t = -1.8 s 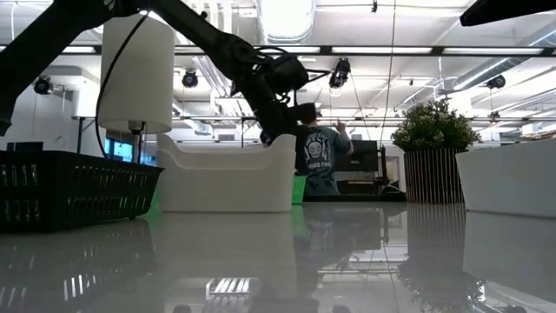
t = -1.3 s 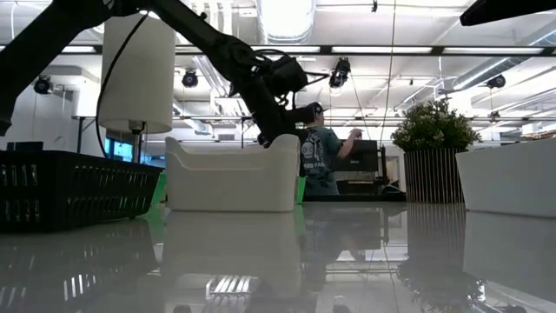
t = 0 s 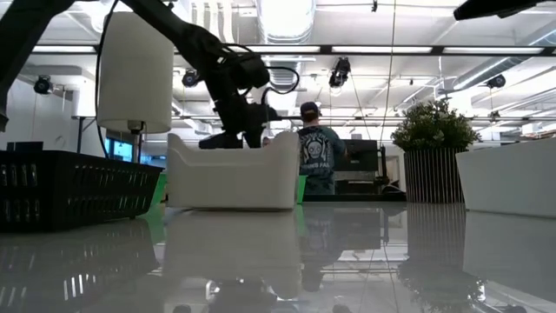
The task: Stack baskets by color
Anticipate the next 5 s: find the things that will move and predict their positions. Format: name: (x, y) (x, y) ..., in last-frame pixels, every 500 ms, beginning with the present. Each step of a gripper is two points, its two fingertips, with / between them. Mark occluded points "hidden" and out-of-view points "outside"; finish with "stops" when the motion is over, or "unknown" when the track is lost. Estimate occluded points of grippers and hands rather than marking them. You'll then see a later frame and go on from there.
white plastic bin with raised handles: (233, 173) (258, 175) (258, 175) (268, 173) stops
green plastic basket: (268, 190) hidden hidden hidden hidden hidden hidden hidden hidden (129, 130) (122, 143)
robot's left gripper: (257, 161)/(247, 167) (256, 150)/(247, 157) (253, 149)/(245, 155) (259, 143)/(249, 149) (247, 155)/(239, 161) (258, 170)/(249, 176) (257, 179)/(253, 182) (262, 160)/(261, 160) (248, 101)/(248, 101) (162, 106)/(162, 106) (136, 139)/(136, 139)

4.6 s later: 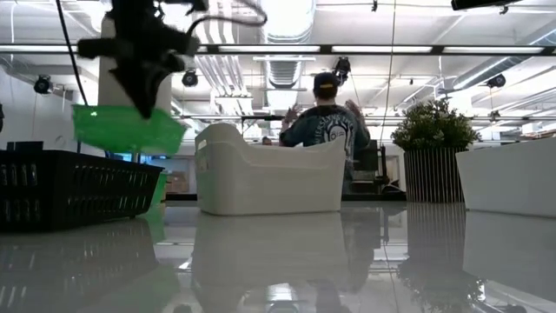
green plastic basket: (129, 130) (120, 146) (114, 168) (111, 185) (111, 185) (111, 185) (111, 185) (111, 185) (111, 185) hidden hidden
robot's left gripper: (147, 117)/(147, 117) (140, 138)/(140, 138) (136, 143)/(136, 143) (146, 135)/(140, 137) (156, 109)/(157, 106) (103, 101)/(109, 95) (36, 140)/(43, 138) (26, 158)/(32, 159) (24, 168)/(37, 168) (33, 157)/(47, 154) (30, 173)/(45, 169)

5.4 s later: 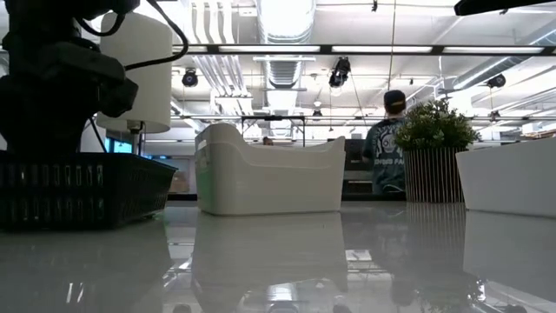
black plastic basket: (78, 190) (99, 139) (152, 96) (254, 64) (320, 41) (331, 33) (339, 25) (344, 14) (398, 4) (501, 5) (546, 34)
robot's left gripper: (41, 183)/(55, 177) (51, 174)/(52, 174) (170, 50)/(170, 50) (267, 19)/(267, 19) (296, 34)/(296, 34) (307, 18)/(307, 18) (313, 11)/(313, 11) (317, 7)/(319, 5) outside outside outside
robot's right gripper: (458, 10)/(456, 10) (460, 9)/(459, 10) outside outside outside outside outside outside outside outside outside

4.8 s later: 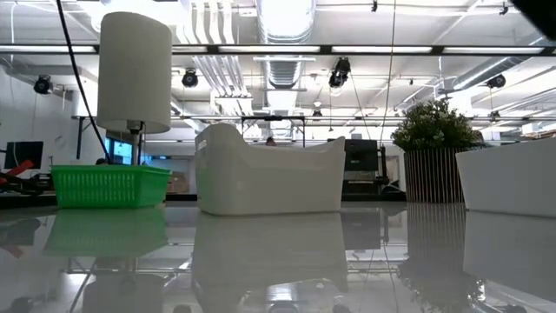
black plastic basket: (542, 10) (551, 70) hidden hidden hidden hidden hidden hidden (554, 106) (554, 66) (554, 43)

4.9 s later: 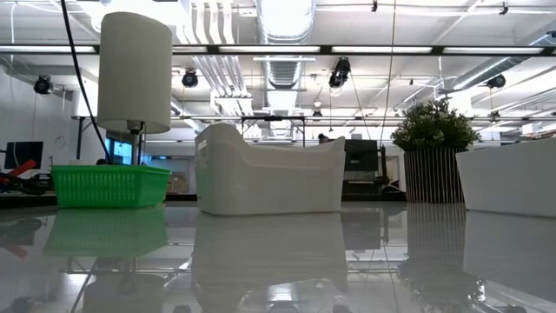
black plastic basket: (554, 37) (553, 64) (553, 91) (552, 113) (552, 135) (552, 156) stops
robot's left gripper: outside outside outside outside outside outside (183, 103)/(190, 83) outside outside outside (50, 86)/(50, 86)
robot's right gripper: outside outside outside outside outside outside (522, 25)/(511, 35) (465, 45)/(461, 46) stops

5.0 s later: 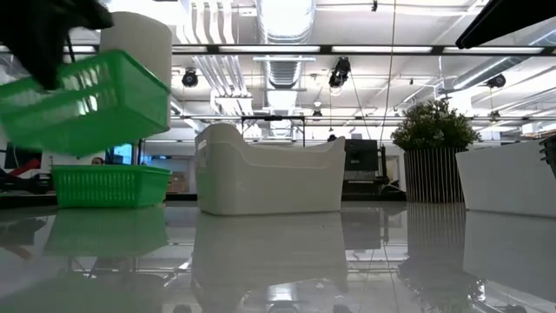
green plastic basket: (83, 105) (105, 129) (117, 150) (113, 167) (109, 181) stops
robot's left gripper: (50, 86)/(50, 86) (115, 117)/(115, 117) (98, 135)/(98, 135) (105, 139)/(98, 142) (212, 67)/(211, 63) (242, 37)/(239, 30) (247, 32)/(246, 25) (254, 32)/(255, 24) stops
robot's right gripper: (461, 43)/(458, 44) (461, 42)/(457, 44) (460, 42)/(457, 43) (458, 40)/(455, 42) (449, 62)/(448, 61) (448, 67)/(447, 65) (445, 63)/(445, 61) (440, 37)/(439, 35) (475, 19)/(464, 28) (515, 52)/(515, 61) outside

